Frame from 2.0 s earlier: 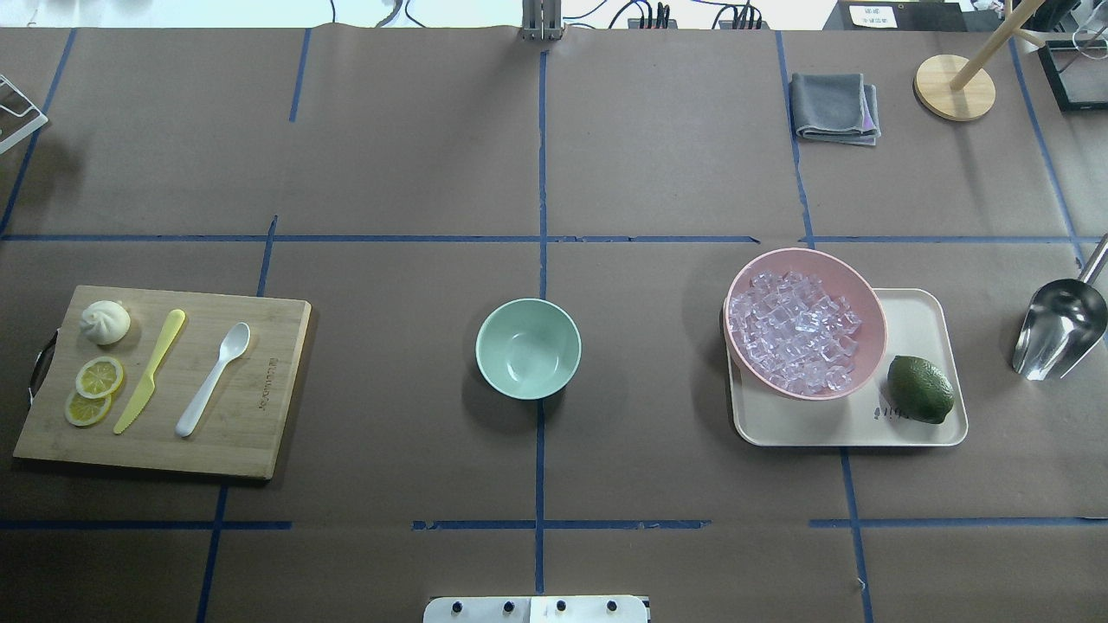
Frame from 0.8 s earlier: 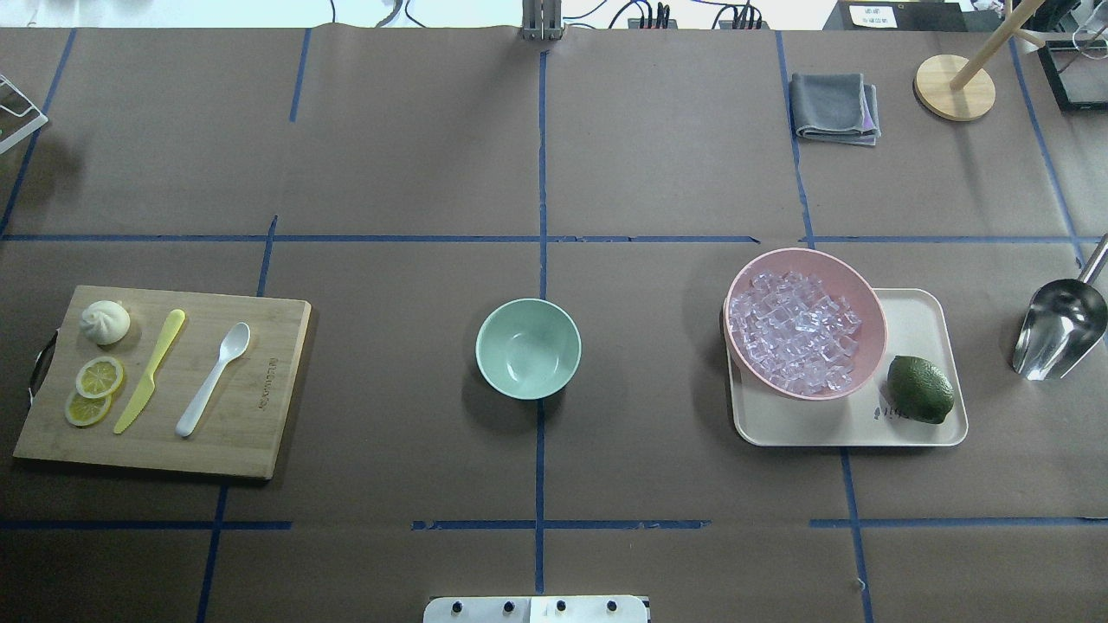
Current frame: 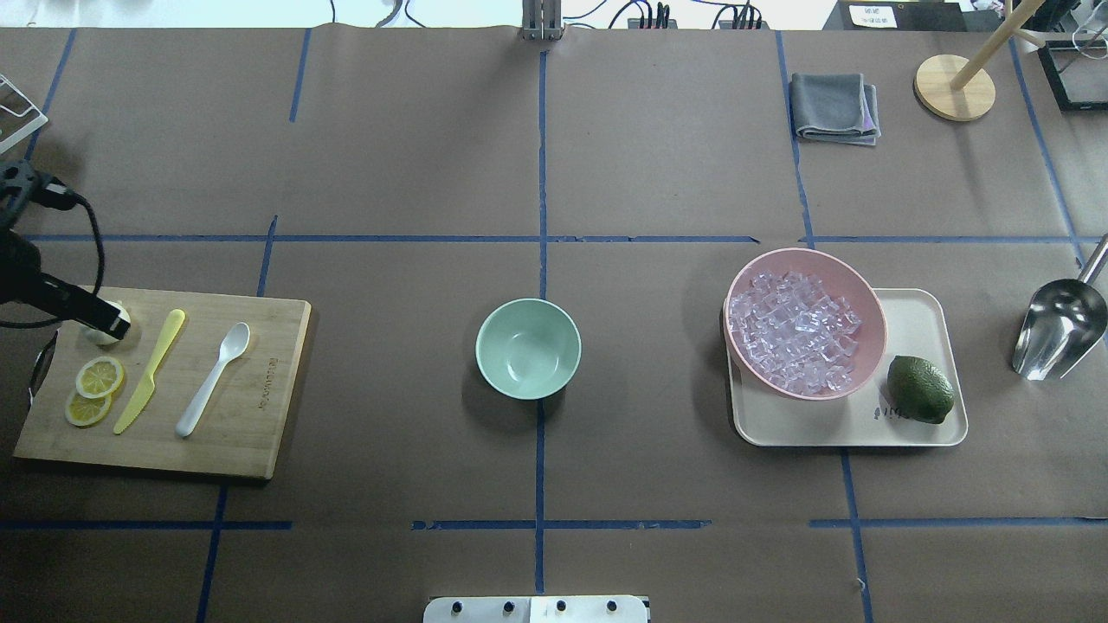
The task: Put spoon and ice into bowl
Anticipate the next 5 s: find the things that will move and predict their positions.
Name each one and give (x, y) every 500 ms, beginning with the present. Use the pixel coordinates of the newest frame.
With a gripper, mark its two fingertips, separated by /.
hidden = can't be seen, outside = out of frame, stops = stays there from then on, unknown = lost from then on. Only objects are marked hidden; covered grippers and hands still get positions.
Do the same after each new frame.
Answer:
white plastic spoon: (215, 376) (215, 376) (215, 376) (215, 376) (215, 376) (215, 376) (210, 376) (237, 369) (269, 361) (398, 368) (472, 365)
robot's left gripper: (67, 311)/(124, 333) (164, 345)/(218, 373) (184, 354)/(234, 382) (194, 354)/(238, 379) (199, 360)/(233, 379) (198, 362)/(231, 380) (207, 368)/(224, 377) (213, 372)/(222, 377) (262, 361)/(271, 364) (400, 366)/(410, 366) (495, 359)/(505, 359)

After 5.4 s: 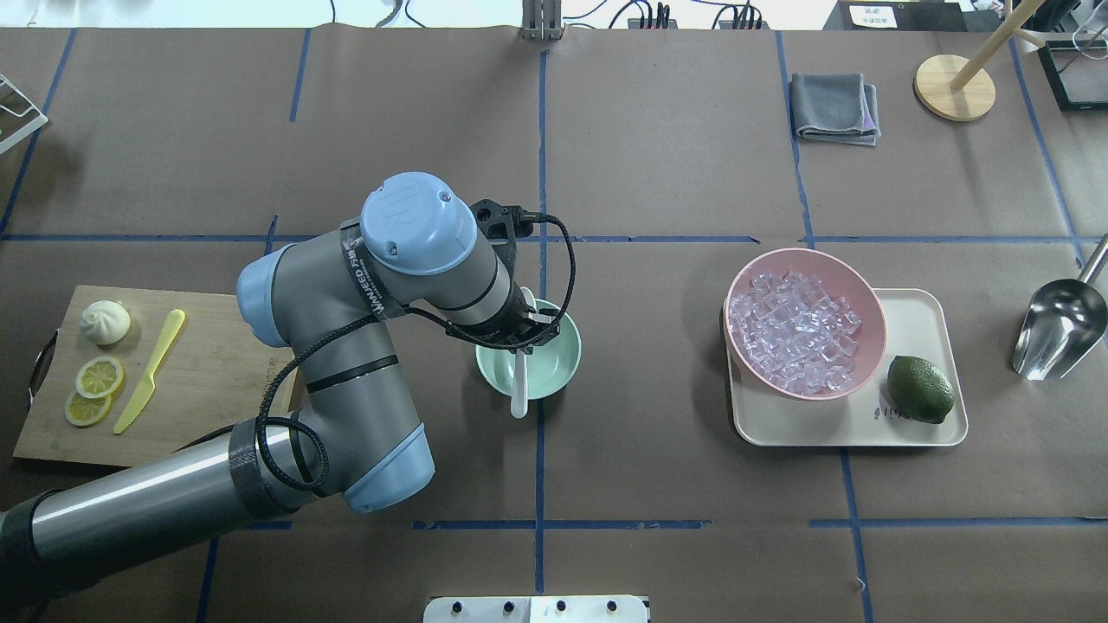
clear ice cube: (784, 325) (784, 325) (784, 325) (784, 325) (784, 325) (784, 325) (784, 325) (784, 325) (784, 325) (776, 317) (763, 304)
robot's left gripper: (517, 347)/(528, 347) (509, 350)/(538, 351) (503, 347)/(553, 348) (459, 320)/(511, 318) (364, 315)/(416, 314) (320, 319)/(378, 316) stops
robot's right gripper: outside outside outside outside (934, 256)/(1001, 263) (805, 281)/(876, 283) (771, 309)/(839, 307) (773, 325)/(833, 324) (778, 331)/(833, 331) (794, 328)/(814, 327) (777, 311)/(797, 311)

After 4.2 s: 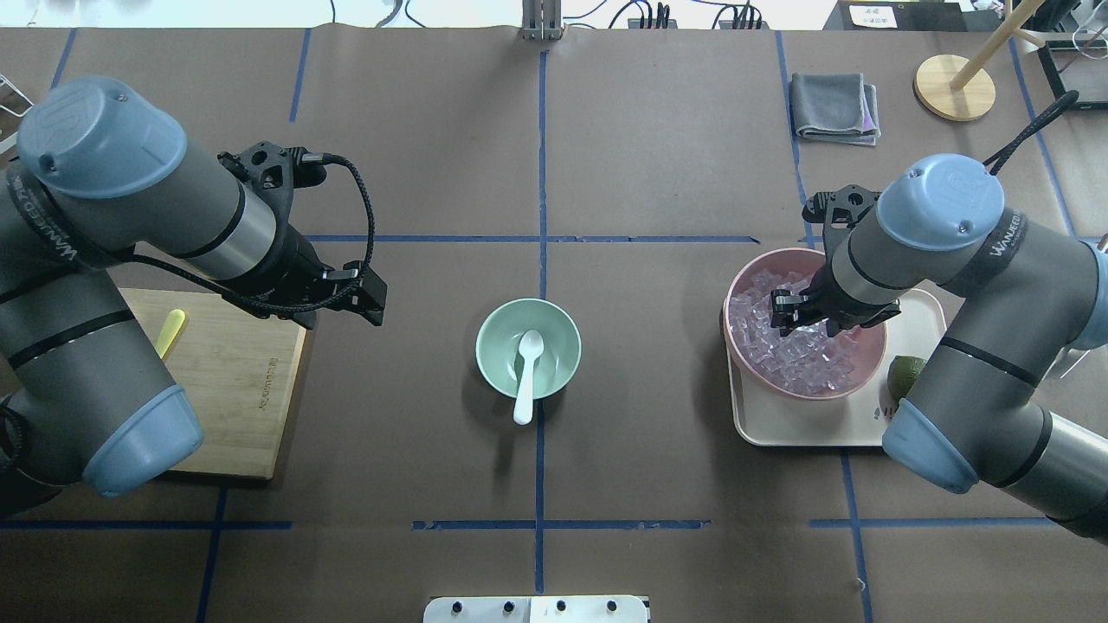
clear ice cube: (784, 325) (771, 312) (754, 300) (658, 318) (562, 336) (542, 349) stops
robot's left gripper: (317, 321)/(378, 317) (313, 321)/(375, 317) (312, 320)/(374, 316) (312, 319)/(374, 315) (307, 322)/(369, 318) (304, 323)/(366, 319) (239, 321)/(301, 322) (84, 300)/(146, 313) outside outside outside
robot's right gripper: (781, 331)/(826, 331) (796, 322)/(815, 322) (738, 305)/(758, 305) (605, 329)/(625, 332) (540, 335)/(559, 340) (513, 327)/(570, 341) (635, 301)/(702, 318) (878, 288)/(949, 299) (1095, 287)/outside outside outside

